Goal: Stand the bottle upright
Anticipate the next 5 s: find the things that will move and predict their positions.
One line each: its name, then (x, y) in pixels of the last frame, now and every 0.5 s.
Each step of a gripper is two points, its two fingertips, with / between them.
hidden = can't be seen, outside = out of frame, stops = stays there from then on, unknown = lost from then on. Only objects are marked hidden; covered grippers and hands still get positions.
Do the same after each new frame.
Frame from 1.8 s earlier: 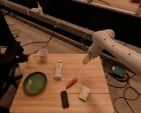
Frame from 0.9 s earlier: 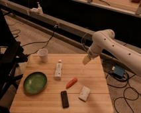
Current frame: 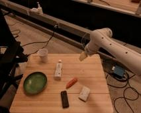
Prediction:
clear plastic bottle with white label: (59, 70) (59, 70) (59, 70) (59, 70) (59, 70) (59, 70) (60, 71) (61, 71) (62, 71) (62, 65) (61, 59)
robot gripper: (80, 60)/(82, 60) (69, 55)/(72, 55) (63, 52)/(67, 52) (61, 56)/(69, 55) (59, 58)/(70, 58) (57, 59)/(68, 58) (57, 60)/(66, 60) (58, 63)/(64, 62) (58, 64)/(63, 63) (58, 56)/(62, 56) (57, 49)/(61, 49)

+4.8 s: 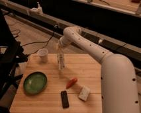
clear plastic bottle with white label: (61, 59) (60, 58) (62, 58) (64, 55) (64, 54) (63, 54) (63, 54) (64, 53) (65, 50) (65, 50) (65, 51)
robot gripper: (57, 49)/(61, 49) (56, 48)/(60, 49) (58, 47)/(62, 47) (61, 45)/(65, 46) (61, 45)/(65, 45) (60, 45)/(64, 45) (60, 44)/(64, 45) (61, 44)/(65, 44) (62, 42)/(66, 42) (62, 42)/(66, 43) (62, 43)/(66, 44)

